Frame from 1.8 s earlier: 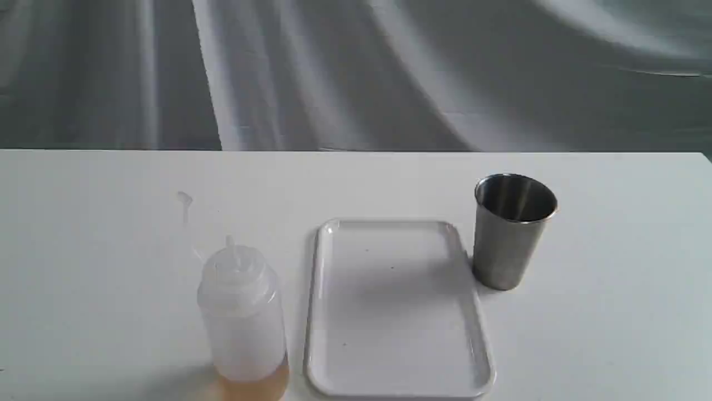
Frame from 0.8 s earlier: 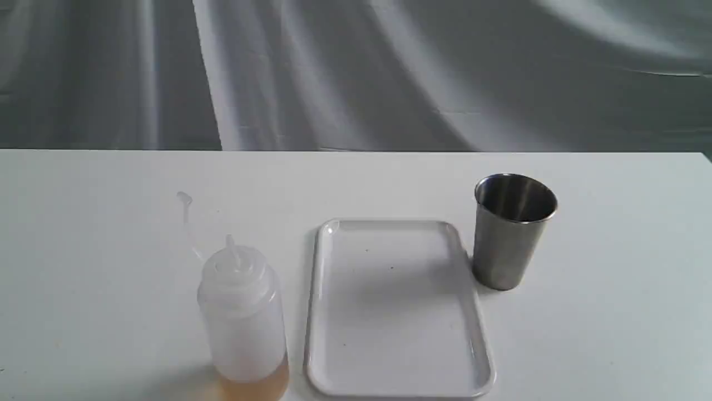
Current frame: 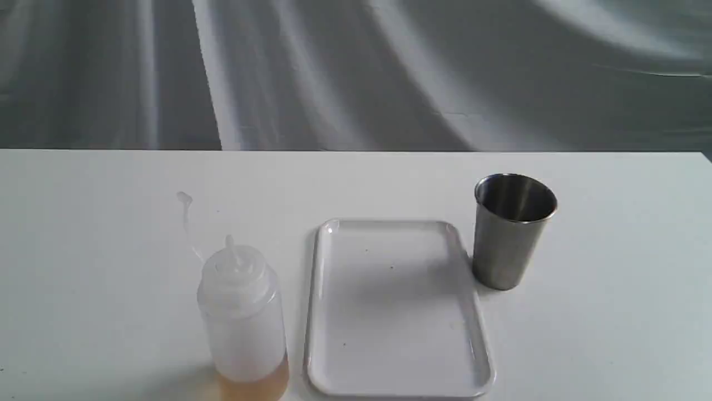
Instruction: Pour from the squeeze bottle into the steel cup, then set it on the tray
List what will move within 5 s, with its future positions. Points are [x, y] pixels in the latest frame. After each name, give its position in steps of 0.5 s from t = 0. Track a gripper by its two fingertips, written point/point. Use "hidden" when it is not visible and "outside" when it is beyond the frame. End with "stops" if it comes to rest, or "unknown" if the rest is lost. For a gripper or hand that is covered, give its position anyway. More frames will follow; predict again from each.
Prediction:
translucent squeeze bottle: [243, 322] [243, 322] [243, 322] [243, 322] [243, 322] [243, 322] [243, 322] [243, 322] [243, 322] [244, 320] [245, 303]
robot's right gripper: outside outside [409, 262]/[409, 262] [337, 362]/[337, 362] [290, 363]/[290, 363] [278, 387]/[305, 354] outside/[322, 336] [228, 369]/[293, 307] [206, 344]/[273, 288] [206, 345]/[265, 295] [212, 337]/[266, 293]

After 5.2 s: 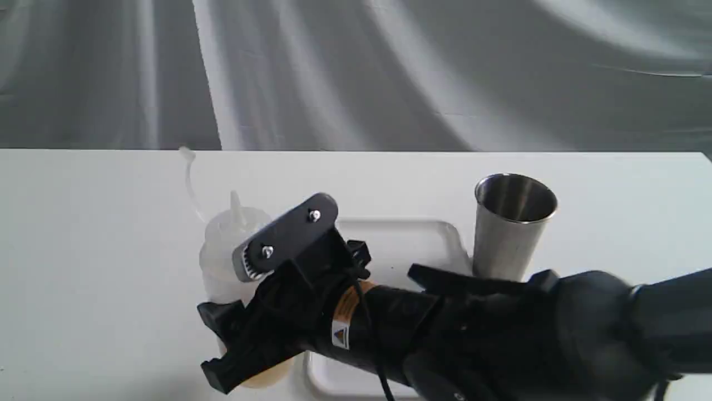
translucent squeeze bottle: [246, 293] [316, 241] [546, 205] [679, 171] [700, 130] [684, 125] [669, 138] [648, 147] [625, 157] stops
robot's right gripper: [209, 302]/[267, 258] [291, 257]/[349, 209] [521, 212]/[586, 174] [658, 200]/outside [679, 127]/outside [661, 138]/outside [647, 166]/[683, 106] [643, 174]/[671, 116] [622, 186]/[637, 126] [630, 184]/[644, 124] [630, 184]/[644, 124]

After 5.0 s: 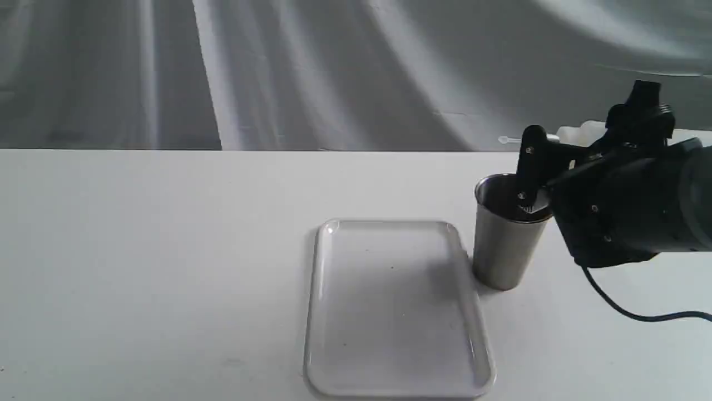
translucent squeeze bottle: [630, 155] [632, 154] [634, 154] [636, 153] [640, 147] [642, 146] [644, 146] [644, 146] [635, 149] [632, 147] [667, 133]
robot's right gripper: [630, 184]/[644, 124] [630, 184]/[644, 124] [640, 182]/[646, 121] [649, 181]/[647, 119] [653, 174]/[647, 112] [655, 174]/[643, 113] [659, 173]/[640, 114] [659, 173]/[639, 114] [631, 175]/[650, 116] [614, 171]/[655, 120] [622, 142]/[697, 109]

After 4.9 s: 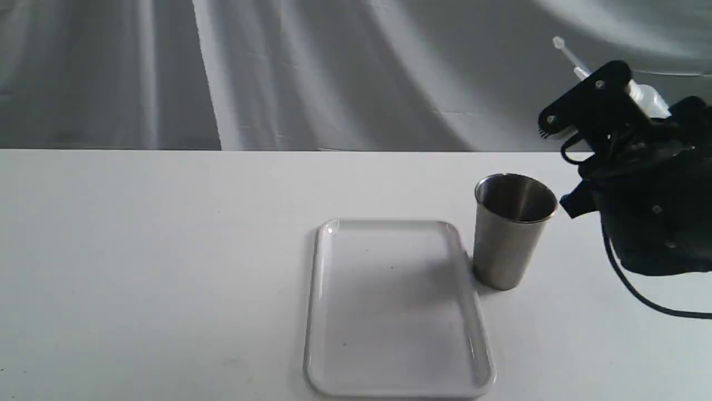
translucent squeeze bottle: [656, 143] [701, 90] [685, 47] [548, 71] [437, 110] [405, 175] [404, 208] [396, 229] [390, 238] [392, 241] [392, 245]
robot's right gripper: [620, 158]/[687, 120] [671, 63]/outside outside [535, 66]/[612, 49] [391, 107]/[447, 93] [372, 177]/[420, 157] [373, 209]/[419, 190] [369, 230]/[414, 204] [357, 250]/[400, 220] [363, 247]/[407, 219] [361, 250]/[406, 224]

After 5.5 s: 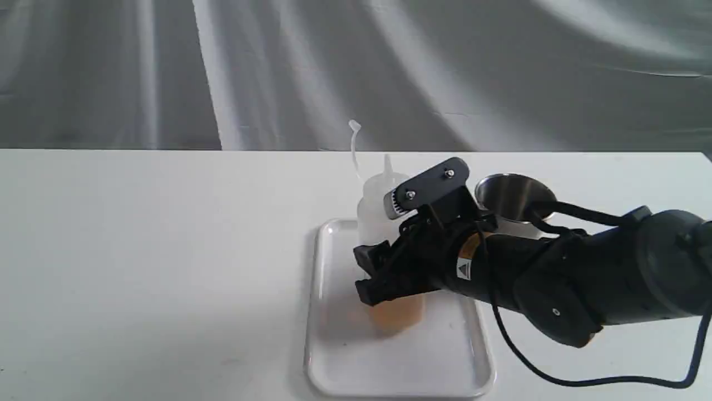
robot's right gripper: [362, 254]/[408, 229] [362, 259]/[408, 234] [359, 260]/[404, 234] [347, 269]/[418, 229] [370, 157]/[458, 112] [585, 66]/[711, 4] outside outside outside outside outside

